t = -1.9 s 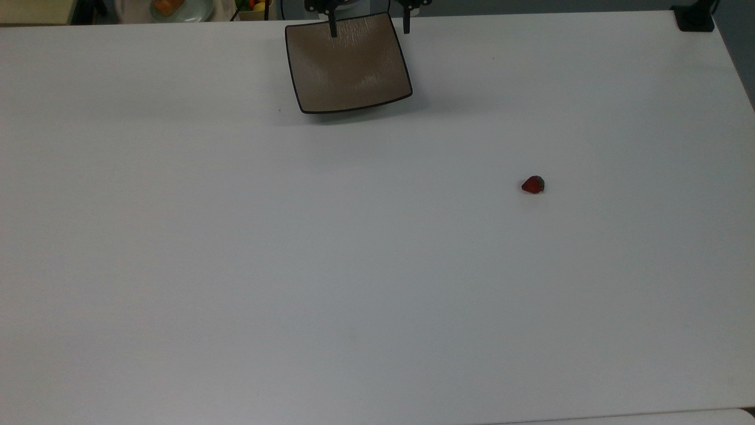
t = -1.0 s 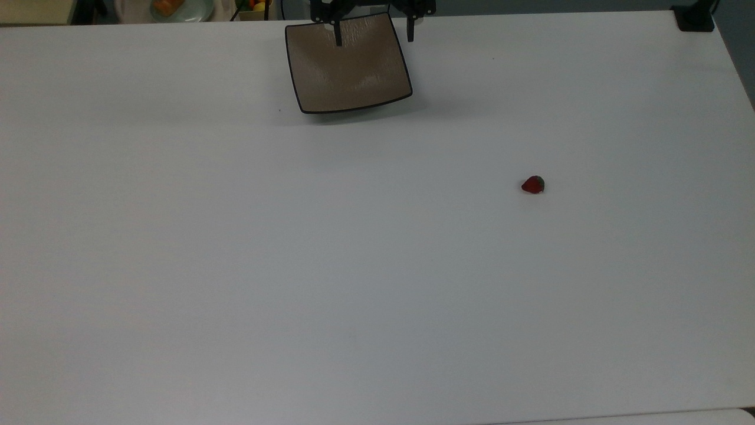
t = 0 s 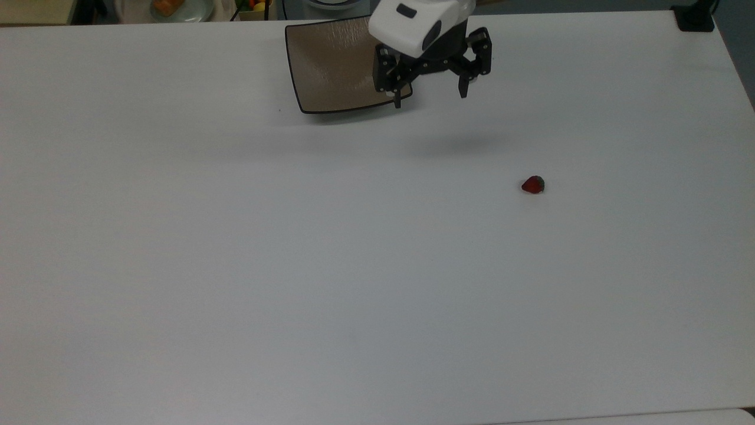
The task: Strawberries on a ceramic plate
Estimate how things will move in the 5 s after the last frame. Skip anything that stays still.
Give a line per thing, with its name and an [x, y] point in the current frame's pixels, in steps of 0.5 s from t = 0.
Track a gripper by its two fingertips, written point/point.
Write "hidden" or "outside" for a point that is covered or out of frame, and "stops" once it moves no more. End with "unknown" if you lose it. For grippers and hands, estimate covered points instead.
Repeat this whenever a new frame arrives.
red strawberry: [533, 185] [533, 185] [533, 185] [533, 185] [533, 185] [533, 185] [533, 185] [534, 185] [537, 184] [535, 166] [479, 112]
gripper: [399, 100]/[459, 92] [437, 138]/[492, 126] [469, 161]/[519, 147] [496, 181]/[544, 164] [519, 185]/[564, 166] [517, 187]/[560, 169] [518, 196]/[559, 178] [528, 196]/[543, 189] [528, 195]/[544, 188] [533, 179]/[550, 172] [469, 125]/[490, 120]

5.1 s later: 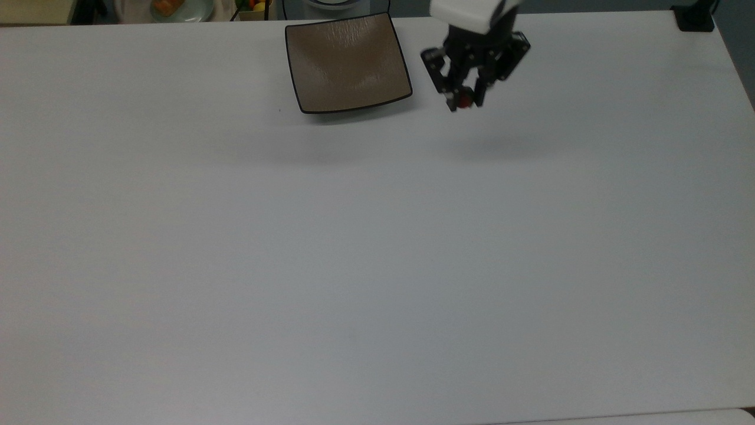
red strawberry: [464, 98] [411, 30] hidden hidden hidden hidden hidden hidden [344, 67] stops
gripper: [453, 106]/[475, 102] [401, 39]/[422, 36] outside [342, 1]/outside [340, 35]/[357, 31] [344, 61]/[361, 58] [346, 75]/[362, 72] [335, 76]/[375, 70] [338, 59]/[391, 54] [354, 14]/[417, 12] [342, 25]/[407, 20]

